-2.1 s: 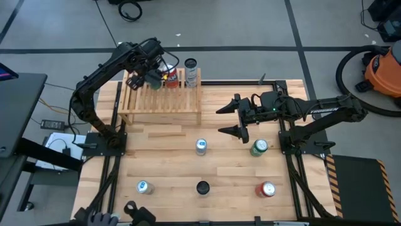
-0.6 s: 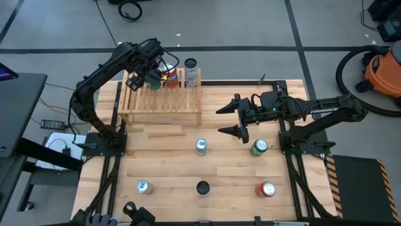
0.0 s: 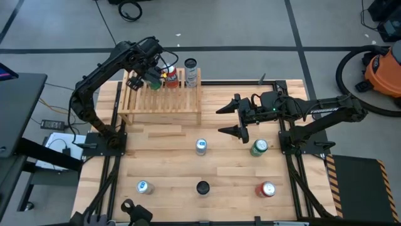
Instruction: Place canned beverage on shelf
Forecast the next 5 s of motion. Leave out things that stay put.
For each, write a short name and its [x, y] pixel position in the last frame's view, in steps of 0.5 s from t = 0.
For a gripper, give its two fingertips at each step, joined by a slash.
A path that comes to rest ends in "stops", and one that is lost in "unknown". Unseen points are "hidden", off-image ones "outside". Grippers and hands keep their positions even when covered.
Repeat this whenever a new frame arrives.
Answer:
robot's left gripper: [152, 69]/[143, 82] [153, 69]/[143, 82] [153, 65]/[144, 79] [145, 57]/[139, 74] [131, 50]/[139, 68] [130, 51]/[142, 67] [141, 71]/[148, 86] [139, 78]/[144, 94] [126, 86]/[128, 103] [121, 89]/[123, 106] [117, 94]/[119, 112]
robot's right gripper: [218, 131]/[216, 113] [218, 131]/[216, 113] [218, 131]/[216, 113] [218, 131]/[216, 113] [218, 131]/[216, 113] [218, 131]/[216, 113] [217, 123]/[215, 106] [218, 118]/[215, 102] [219, 117]/[216, 102] [219, 114]/[216, 99] [212, 115]/[210, 100]

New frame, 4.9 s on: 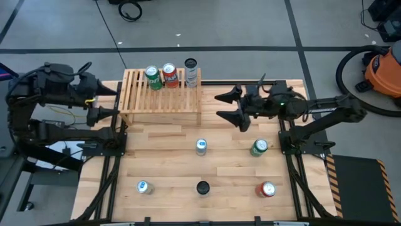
slim silver can with blue tab: [201, 147] [201, 147] [201, 147] [201, 147] [201, 147] [201, 147] [201, 147] [201, 147] [197, 144] [185, 138] [172, 132]
robot's left gripper: [119, 94]/[121, 111] [106, 95]/[107, 113] [122, 102]/[124, 118] [131, 109]/[134, 123] [139, 110]/[142, 124] [137, 112]/[140, 125] [130, 113]/[131, 126] [130, 115]/[132, 128] [131, 119]/[131, 134] [132, 123]/[129, 139] [138, 119]/[135, 135]
robot's right gripper: [216, 113]/[214, 98] [197, 127]/[198, 111] [201, 135]/[204, 120] [209, 142]/[214, 127] [211, 144]/[215, 130] [209, 146]/[213, 132] [201, 152]/[204, 137] [197, 149]/[199, 136] [193, 147]/[194, 138] [175, 142]/[177, 132] [166, 132]/[168, 122]

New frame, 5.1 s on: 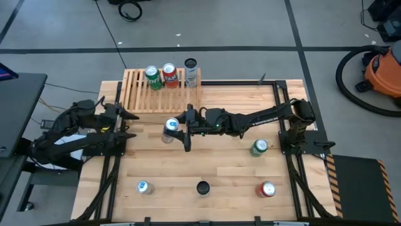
slim silver can with blue tab: [170, 131] [168, 122] [169, 114] [169, 117] [169, 117] [169, 117] [169, 118] [169, 118] [164, 118] [156, 118] [148, 113]
robot's left gripper: [140, 119]/[137, 135] [144, 118]/[140, 134] [145, 117]/[141, 133] [157, 112]/[154, 128] [167, 113]/[162, 130] [175, 114]/[171, 131] [176, 116]/[172, 130] [176, 116]/[173, 128] [173, 117]/[170, 129] [163, 116]/[161, 128] [151, 111]/[151, 123]
robot's right gripper: [165, 131]/[167, 120] [164, 124]/[166, 113] [164, 114]/[164, 103] [165, 119]/[164, 108] [164, 119]/[164, 108] [164, 119]/[164, 108] [165, 120]/[164, 109] [165, 121]/[165, 110] [165, 122]/[164, 109] [165, 123]/[164, 110] [171, 130]/[167, 116]

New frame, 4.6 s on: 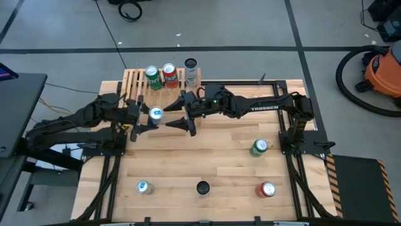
slim silver can with blue tab: [155, 118] [146, 112] [140, 103] [135, 92] [132, 86] [128, 81] [128, 79] stops
robot's left gripper: [160, 114]/[158, 126] [149, 110]/[150, 122] [143, 95]/[148, 104] [136, 88]/[145, 94] [127, 84]/[137, 87] [128, 80]/[138, 83] [128, 76]/[138, 79] [130, 75]/[139, 78] [129, 76]/[141, 79] [129, 75]/[141, 78] [128, 73]/[140, 75]
robot's right gripper: [166, 125]/[164, 111] [174, 128]/[171, 113] [192, 124]/[190, 106] [194, 134]/[191, 117] [193, 130]/[192, 112] stops

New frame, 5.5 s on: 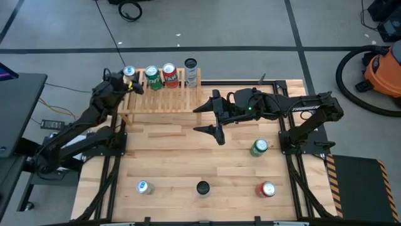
robot's left gripper: [127, 68]/[139, 72] [118, 60]/[132, 64] [122, 61]/[134, 69] [127, 66]/[139, 76] [126, 61]/[138, 71] [122, 63]/[134, 71] [121, 64]/[134, 71] [121, 66]/[134, 72] [124, 69]/[137, 75] [124, 71]/[136, 78] [125, 71]/[134, 77]
robot's right gripper: [193, 129]/[193, 113] [193, 128]/[193, 111] [199, 128]/[200, 112] [204, 122]/[207, 106] [207, 128]/[210, 113] stops

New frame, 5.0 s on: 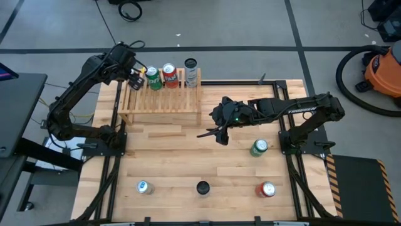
robot's left gripper: [125, 71]/[134, 77] [129, 73]/[136, 81] [130, 72]/[137, 81] [135, 77]/[138, 87] [133, 72]/[137, 82] [131, 70]/[136, 79] [130, 70]/[136, 78] [131, 71]/[137, 79] [130, 70]/[138, 79] [128, 68]/[136, 78] [128, 66]/[137, 74]
robot's right gripper: [207, 130]/[210, 116] [207, 130]/[210, 116] [207, 131]/[210, 117] [207, 137]/[209, 122] stops

